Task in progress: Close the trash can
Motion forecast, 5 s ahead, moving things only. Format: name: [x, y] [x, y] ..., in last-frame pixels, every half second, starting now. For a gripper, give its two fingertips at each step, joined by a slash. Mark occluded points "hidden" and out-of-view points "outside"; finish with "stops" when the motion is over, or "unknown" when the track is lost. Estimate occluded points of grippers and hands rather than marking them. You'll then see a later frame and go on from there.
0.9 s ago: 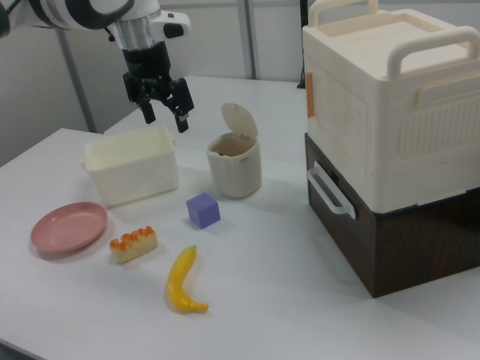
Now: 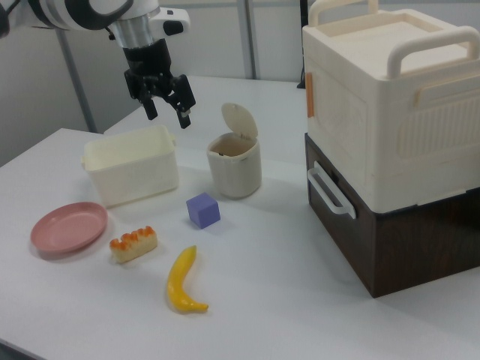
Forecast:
gripper: [186, 126]/[156, 118] [186, 128]/[155, 120] [184, 127]/[154, 120] [183, 127]/[153, 120] [180, 128]/[153, 122] [188, 124]/[187, 124] [219, 117]/[219, 117] [242, 93]/[242, 93] [243, 94]/[243, 94] [244, 93]/[244, 93] [247, 115]/[247, 115]

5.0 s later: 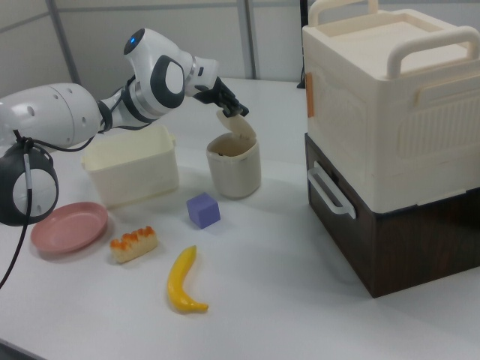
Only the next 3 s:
gripper: [247, 114]/[247, 114] [241, 135]/[241, 135] [234, 150]/[234, 150] [232, 152]/[232, 152] [226, 138]/[225, 137] [211, 123]/[206, 120] [182, 131]/[166, 128]

